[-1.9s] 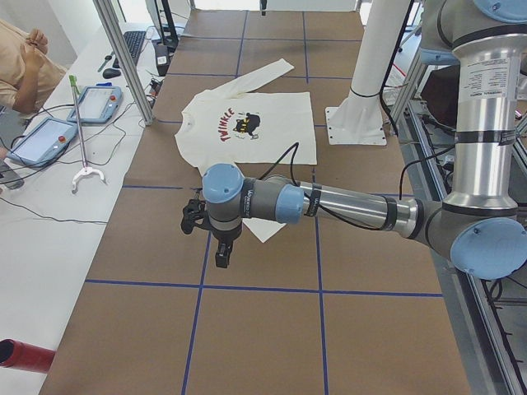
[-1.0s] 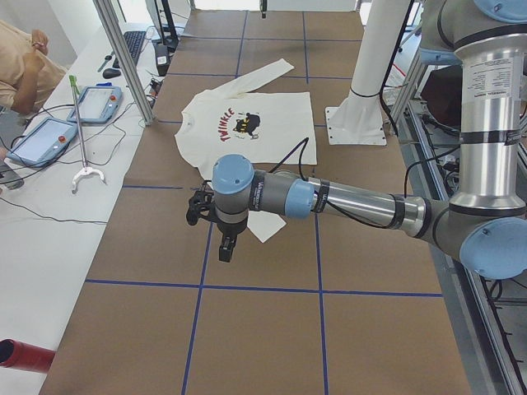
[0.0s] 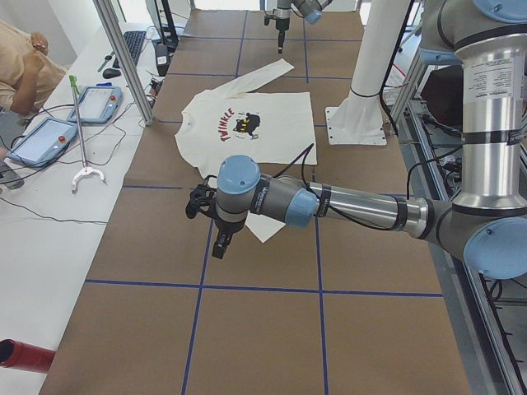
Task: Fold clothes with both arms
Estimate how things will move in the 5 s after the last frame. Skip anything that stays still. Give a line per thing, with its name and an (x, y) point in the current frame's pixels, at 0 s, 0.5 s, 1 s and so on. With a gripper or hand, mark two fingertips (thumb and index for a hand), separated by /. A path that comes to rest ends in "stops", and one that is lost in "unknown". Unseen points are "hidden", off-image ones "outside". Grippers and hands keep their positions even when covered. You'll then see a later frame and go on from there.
robot's left gripper: (220, 253)/(232, 226) (220, 253)/(232, 227) (220, 253)/(232, 227) (220, 254)/(232, 227) (221, 253)/(232, 227) (220, 253)/(232, 227) (220, 253)/(231, 226) (220, 252)/(231, 226) (225, 237)/(234, 212) (241, 234)/(244, 210) (253, 241)/(255, 223)
robot's right gripper: (280, 54)/(281, 49) (282, 61)/(284, 55) (282, 62)/(284, 58) (282, 62)/(283, 61) (278, 61)/(278, 60) (255, 68)/(255, 68) (233, 94)/(233, 94) (244, 134)/(244, 134) (242, 142)/(249, 138) (236, 113)/(245, 111) (236, 84)/(245, 85)

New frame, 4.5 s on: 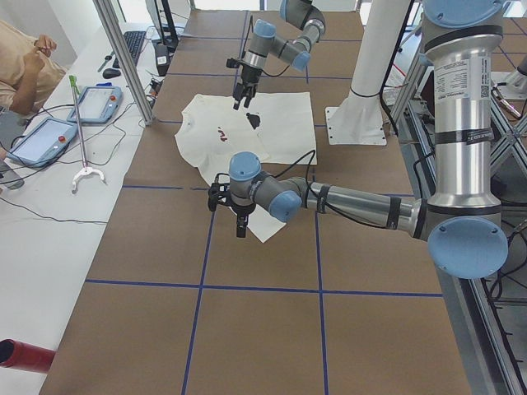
cream long-sleeve shirt: (245, 141) (245, 141) (245, 141) (244, 140) (244, 140) (244, 139) (243, 134) (244, 131) (245, 129) stops
robot's left gripper: (241, 234)/(244, 211) (254, 242)/(255, 223) (259, 245)/(261, 230) (262, 245)/(264, 232) (263, 238)/(264, 235) (265, 205)/(265, 205) (243, 138)/(243, 138) (228, 87)/(228, 86) (237, 84)/(237, 83) (243, 82)/(243, 81) (245, 84)/(245, 81)
robot's right gripper: (235, 111)/(245, 109) (236, 84)/(245, 84) (238, 81)/(247, 82) (238, 82)/(247, 82) (238, 82)/(247, 82) (239, 77)/(248, 79) (240, 58)/(249, 60) (235, 40)/(244, 42) stops

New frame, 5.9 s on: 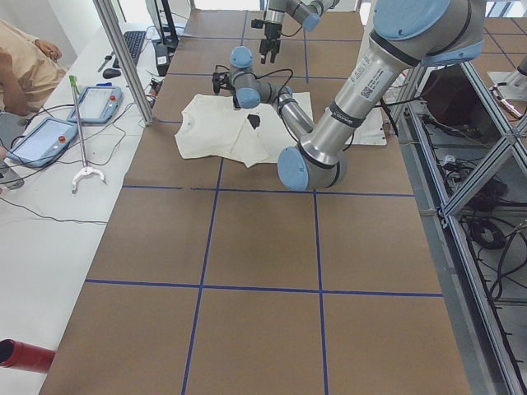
hand on the left: (2, 49)/(4, 49) (13, 49)/(18, 49) (24, 49)/(32, 48) (29, 50)/(38, 48) (28, 51)/(38, 49) (28, 52)/(38, 52) (28, 54)/(39, 54) stops
hand on the right: (49, 53)/(54, 60) (44, 52)/(49, 60) (39, 51)/(44, 60) (37, 51)/(41, 60) (36, 51)/(40, 59) (36, 51)/(39, 59) (35, 51)/(39, 59) stops
robot's left gripper: (236, 109)/(235, 99) (244, 121)/(243, 111) (246, 125)/(245, 114) (247, 125)/(245, 113) (247, 123)/(245, 111) (253, 127)/(249, 112) (291, 145)/(285, 132) (306, 161)/(299, 150) (312, 165)/(306, 156) (316, 169)/(311, 161) (319, 167)/(314, 159)
robot's right gripper: (262, 63)/(271, 62) (289, 92)/(295, 86) (303, 98)/(309, 92) (304, 96)/(309, 90) (307, 94)/(307, 94) (307, 93)/(308, 93) (306, 88)/(306, 88) stops

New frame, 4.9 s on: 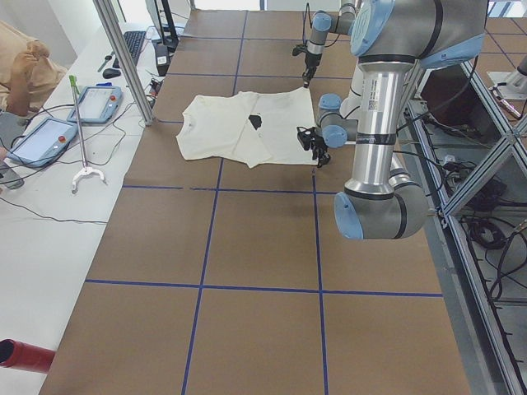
cream long-sleeve shirt: (249, 128) (249, 128) (250, 127) (252, 126) (254, 124) (244, 126) (236, 126) (230, 126) (225, 127) stops
robot's left gripper: (318, 167)/(314, 160) (319, 166)/(315, 160) (320, 163)/(320, 163) (323, 152)/(323, 152) (322, 144)/(322, 144) (285, 133)/(285, 132) (247, 140)/(247, 140) (223, 157)/(223, 157) (207, 153)/(207, 153) (202, 154)/(202, 154) (202, 155)/(201, 149)
robot's right gripper: (306, 88)/(306, 88) (306, 88)/(306, 88) (306, 88)/(306, 88) (310, 84)/(311, 83) (313, 79)/(313, 79) (287, 74)/(287, 74) (245, 73)/(245, 73) (226, 81)/(226, 81) (219, 85)/(219, 85) stops

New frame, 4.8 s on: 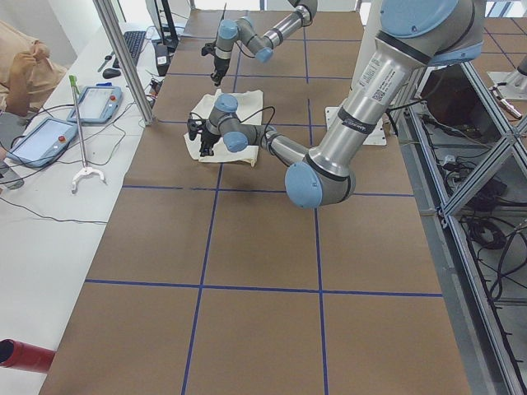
cream long-sleeve shirt: (224, 128) (224, 128) (224, 128) (224, 128) (224, 128) (224, 127) (232, 124) (261, 114) (290, 109) stops
hand on the left: (25, 53)/(36, 55) (26, 54)/(37, 56) (25, 53)/(36, 55) outside outside outside (6, 53)/(9, 55) (21, 71)/(31, 76) (24, 76)/(33, 82) (20, 77)/(29, 83) (16, 78)/(25, 84)
hand on the right: (32, 51)/(37, 58) (33, 52)/(38, 60) (32, 50)/(37, 59) (33, 52)/(37, 61) (34, 53)/(38, 63) (35, 54)/(38, 65) (35, 55)/(37, 66) (35, 58)/(35, 68) (34, 58)/(33, 68) (31, 60)/(29, 71) (28, 62)/(25, 73)
robot's left gripper: (202, 155)/(202, 153) (202, 149)/(201, 141) (205, 144)/(204, 135) (205, 142)/(204, 133) (204, 140)/(203, 131) (203, 140)/(202, 131) (201, 140)/(200, 131) (202, 136)/(201, 127) (208, 132)/(207, 123) (233, 131)/(230, 121) (270, 139)/(266, 130)
robot's right gripper: (217, 85)/(218, 85) (222, 85)/(226, 82) (251, 85)/(256, 82) (259, 89)/(265, 85) (256, 93)/(263, 89) (258, 93)/(261, 92) (263, 89)/(263, 89) (306, 78)/(306, 78) (329, 80)/(331, 78) (306, 76)/(315, 72) (276, 63)/(287, 63)

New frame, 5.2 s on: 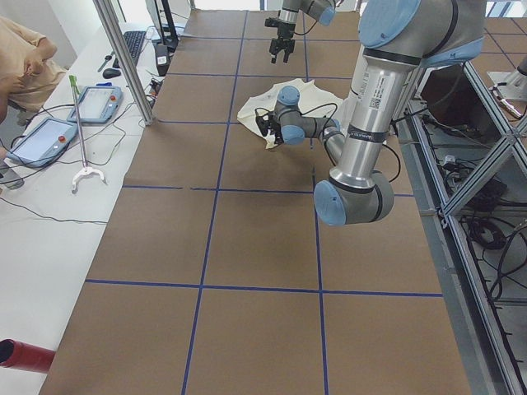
cream long-sleeve shirt: (288, 109) (281, 113) (274, 117) (265, 121) (253, 124) (241, 128) (232, 130) stops
hand on the left: (15, 78)/(24, 85) (11, 77)/(19, 84) (7, 76)/(15, 82) (4, 76)/(11, 81) (3, 76)/(11, 81) (3, 76)/(10, 81) (3, 75)/(10, 81) (5, 74)/(12, 80) (13, 72)/(21, 78) (23, 71)/(32, 76) (31, 69)/(40, 75)
hand on the right: (27, 63)/(24, 74) (24, 64)/(22, 76) (21, 66)/(20, 78) (18, 67)/(18, 79) (18, 67)/(18, 79) (17, 67)/(18, 79) (17, 67)/(18, 79) (18, 67)/(20, 78) (30, 63)/(34, 74) (44, 59)/(50, 69) (56, 56)/(64, 64)
robot's left gripper: (275, 143)/(271, 134) (275, 146)/(272, 139) (257, 145)/(256, 144) (215, 136)/(215, 135) (187, 133)/(187, 132) (193, 133)/(191, 125) (199, 134)/(197, 126) stops
robot's right gripper: (274, 64)/(285, 63) (273, 64)/(284, 63) (273, 64)/(284, 63) (271, 64)/(282, 64) (269, 70)/(279, 71) (275, 92)/(283, 88) (279, 111)/(280, 102) (279, 120)/(277, 108) (280, 121)/(276, 107) (282, 108)/(277, 95) (281, 99)/(276, 85)

